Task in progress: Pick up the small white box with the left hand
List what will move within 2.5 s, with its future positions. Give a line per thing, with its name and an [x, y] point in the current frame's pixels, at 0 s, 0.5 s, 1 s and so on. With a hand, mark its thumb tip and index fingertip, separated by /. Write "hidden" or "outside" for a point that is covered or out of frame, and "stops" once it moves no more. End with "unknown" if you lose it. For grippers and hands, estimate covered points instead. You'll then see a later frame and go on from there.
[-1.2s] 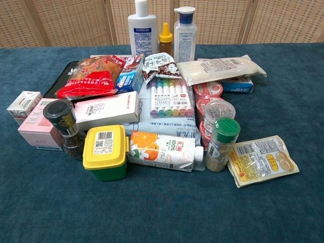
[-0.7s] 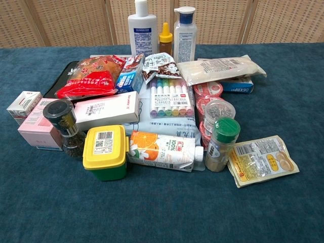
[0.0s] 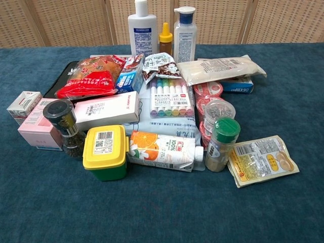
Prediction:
small white box: [26, 109] [26, 109] [27, 109] [19, 112] [9, 102] hidden
left hand: outside [2, 119]/[19, 68] [20, 127]/[42, 82] [19, 132]/[31, 98] [7, 124]/[13, 88] outside

